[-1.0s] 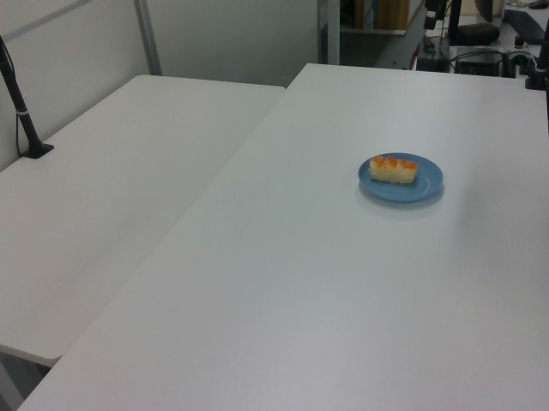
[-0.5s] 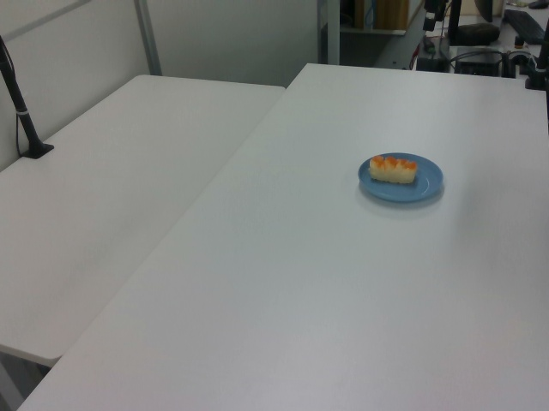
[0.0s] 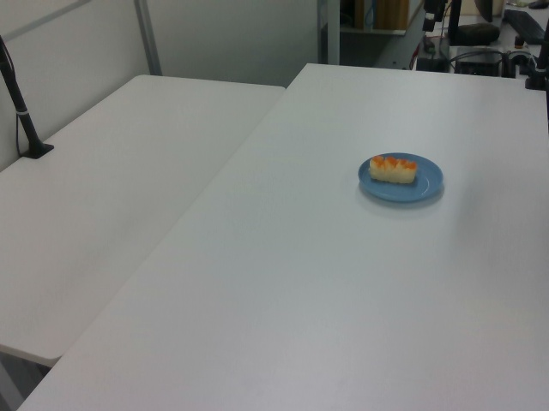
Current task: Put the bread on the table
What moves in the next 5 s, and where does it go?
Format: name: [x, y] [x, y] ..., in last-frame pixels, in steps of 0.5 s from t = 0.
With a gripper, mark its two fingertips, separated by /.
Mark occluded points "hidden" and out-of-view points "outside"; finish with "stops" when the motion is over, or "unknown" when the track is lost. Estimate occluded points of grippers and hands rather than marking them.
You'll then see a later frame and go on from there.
yellow bread loaf with orange top: [393, 170] [393, 170] [393, 170] [393, 170] [393, 170] [394, 168] [392, 133] [397, 114] [407, 115] [411, 114] [412, 114]
gripper: [437, 23]/[429, 32] [445, 44]/[440, 57] [416, 106]/[406, 122] [401, 144]/[391, 161] [402, 158]/[392, 173] [400, 162]/[395, 171] [399, 128]/[394, 137] [403, 109]/[398, 117] [419, 103]/[414, 112] [421, 98]/[412, 114] [419, 82]/[407, 98]

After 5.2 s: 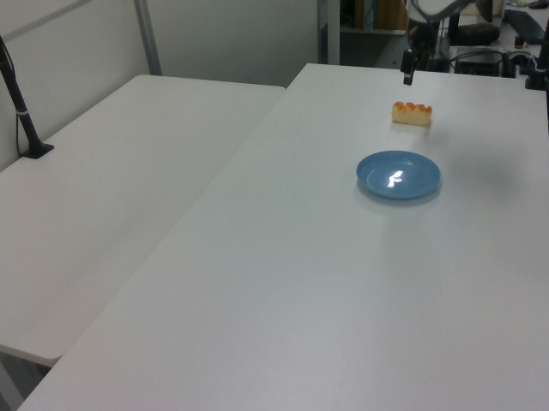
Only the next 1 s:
gripper: [423, 70]/[409, 85] [442, 46]/[422, 59] [431, 47]/[413, 59]

